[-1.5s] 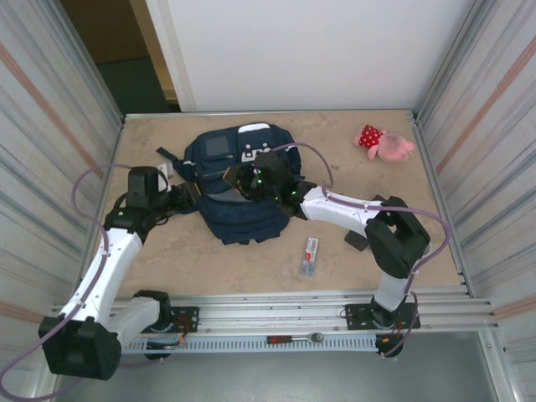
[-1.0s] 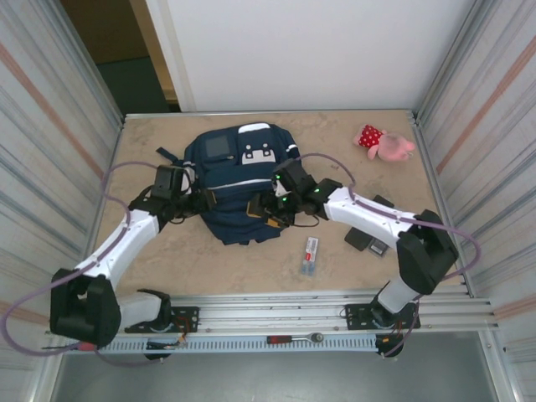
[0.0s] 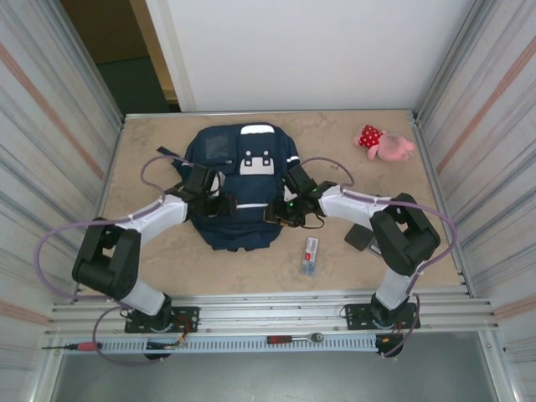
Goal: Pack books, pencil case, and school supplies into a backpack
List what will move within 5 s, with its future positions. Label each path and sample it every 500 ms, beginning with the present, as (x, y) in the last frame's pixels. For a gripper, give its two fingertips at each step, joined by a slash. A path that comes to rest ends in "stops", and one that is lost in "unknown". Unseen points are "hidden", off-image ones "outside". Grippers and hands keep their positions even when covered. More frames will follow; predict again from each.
black pencil case: (369, 223) (369, 223) (369, 223) (369, 223) (344, 220) (344, 220) (344, 220) (346, 219) (350, 212) (348, 204) (348, 202)
left gripper: (235, 203)/(232, 209) (236, 200)/(233, 205) (237, 196)/(233, 202) (238, 192)/(234, 199) (237, 194)/(233, 201) (235, 194)/(232, 201) (235, 194)/(232, 201) (236, 195)/(232, 202) (241, 201)/(233, 208) (248, 216)/(234, 222) (249, 217)/(235, 222)
right gripper: (265, 215)/(281, 223) (292, 215)/(314, 224) (320, 215)/(346, 224) (348, 214)/(379, 225) (332, 209)/(367, 216) (334, 216)/(371, 218) (330, 220)/(366, 221) (331, 222)/(364, 223) (337, 215)/(363, 218) (337, 207)/(355, 214) (337, 206)/(353, 214)

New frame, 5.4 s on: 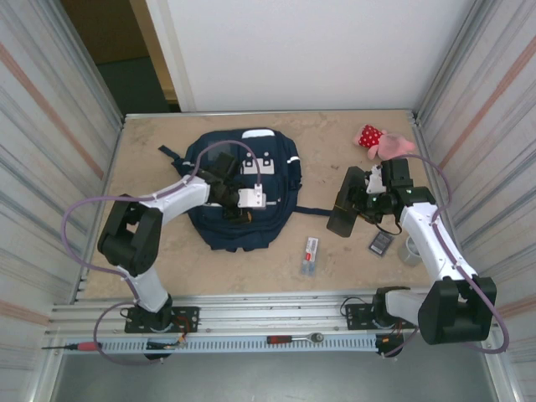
black pencil case: (348, 202) (338, 199) (306, 201) (276, 207) (263, 199) (262, 199) hidden hidden (257, 179) hidden hidden
left gripper: (250, 216)/(242, 220) (255, 185)/(250, 189) (260, 171)/(256, 175) (264, 172)/(260, 176) (260, 170)/(255, 174) (261, 173)/(257, 177) (261, 170)/(257, 174) (255, 170)/(251, 175) (250, 173)/(247, 177) stops
right gripper: (337, 206)/(353, 214) (327, 201)/(346, 212) (295, 198)/(314, 216) (265, 201)/(282, 221) (262, 196)/(277, 217) (260, 203)/(272, 217) (255, 191)/(264, 206) (264, 191)/(277, 206) (284, 213)/(306, 227) (304, 258)/(339, 267) (304, 259)/(335, 267)

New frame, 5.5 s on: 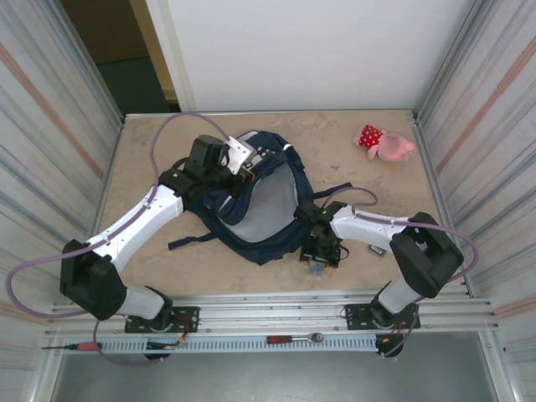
clear pen pack with red label: (318, 257) (322, 255) (291, 210) (268, 198) hidden hidden hidden hidden hidden hidden hidden
left gripper: (253, 175)/(250, 179) (253, 175)/(250, 179) (252, 175)/(249, 179) (252, 175)/(249, 179) (261, 192)/(257, 197) (277, 220)/(270, 228) (274, 208)/(265, 214) (235, 204)/(230, 210) (226, 204)/(222, 210) stops
right gripper: (303, 260)/(331, 266) (309, 259)/(332, 264) (281, 209)/(296, 222) (264, 192)/(275, 207) (281, 191)/(293, 207) (321, 199)/(337, 216) (299, 212)/(314, 222) (267, 253)/(283, 258) (270, 255)/(284, 259) (283, 246)/(293, 250) (295, 237)/(301, 240)

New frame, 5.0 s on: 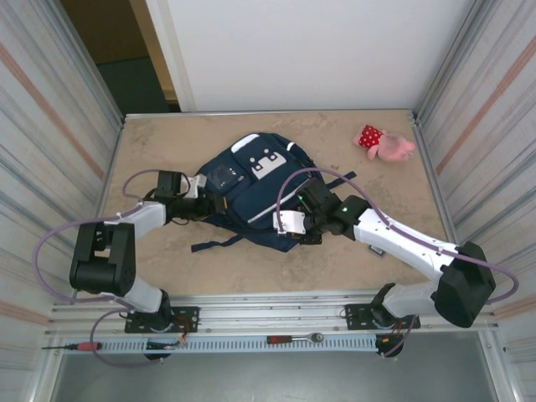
left gripper: (226, 203)/(224, 209) (226, 205)/(223, 211) (225, 208)/(222, 213) (228, 212)/(225, 216) (229, 215)/(227, 219) (232, 217)/(228, 221) (231, 218)/(228, 223) (230, 220)/(227, 224) (236, 224)/(233, 228) (244, 229)/(240, 232) (245, 229)/(240, 232)
right gripper: (295, 237)/(301, 240) (295, 238)/(302, 241) (296, 239)/(302, 242) (295, 236)/(302, 239) (293, 233)/(300, 237) (292, 231)/(298, 236) (291, 230)/(298, 235) (291, 230)/(298, 234) (288, 228)/(297, 234) (283, 225)/(295, 233) (300, 219)/(322, 229)

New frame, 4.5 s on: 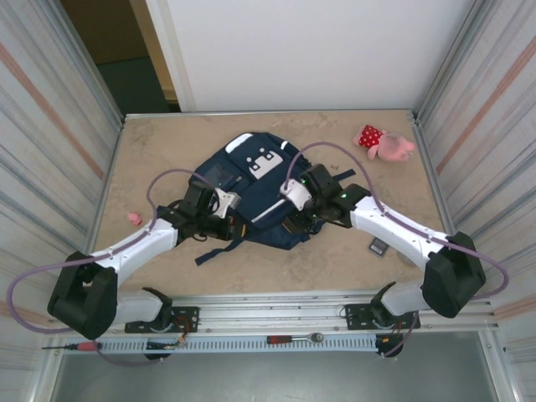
left gripper: (245, 229)/(240, 232) (245, 230)/(241, 232) (257, 237)/(252, 239) (280, 244)/(271, 245) (259, 214)/(252, 238) (255, 211)/(254, 234) (256, 212)/(253, 219) (257, 196)/(253, 202) (260, 194)/(255, 199) stops
right gripper: (283, 224)/(295, 233) (300, 220)/(321, 230) (300, 220)/(314, 231) (305, 207)/(319, 218) (310, 201)/(326, 209) (307, 213)/(320, 217) (301, 221)/(313, 225) (286, 231)/(298, 235) (273, 225)/(284, 226) (274, 219)/(281, 220) (283, 214)/(287, 217)

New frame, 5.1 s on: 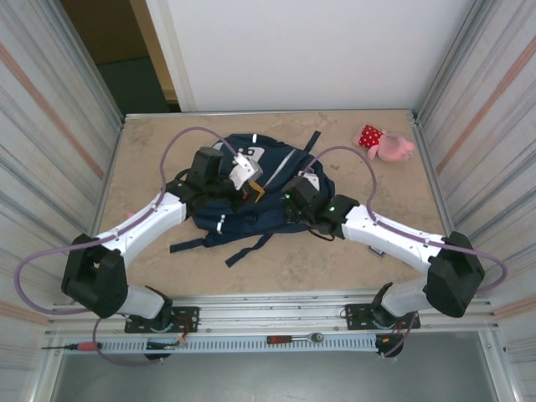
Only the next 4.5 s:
left gripper: (263, 192)/(259, 197) (259, 195)/(255, 200) (261, 193)/(257, 198) (262, 192)/(258, 197) (259, 194)/(253, 201) (244, 207)/(233, 217) (233, 219)/(221, 233) (244, 217)/(231, 235) (253, 214)/(237, 237) (250, 208)/(234, 231)
right gripper: (284, 214)/(288, 217) (299, 212)/(307, 216) (273, 215)/(280, 218) (277, 212)/(282, 215) (281, 215)/(287, 218) (281, 223)/(289, 226) (272, 230)/(280, 232) (262, 229)/(269, 231) (255, 228)/(261, 230) (255, 228)/(261, 230)

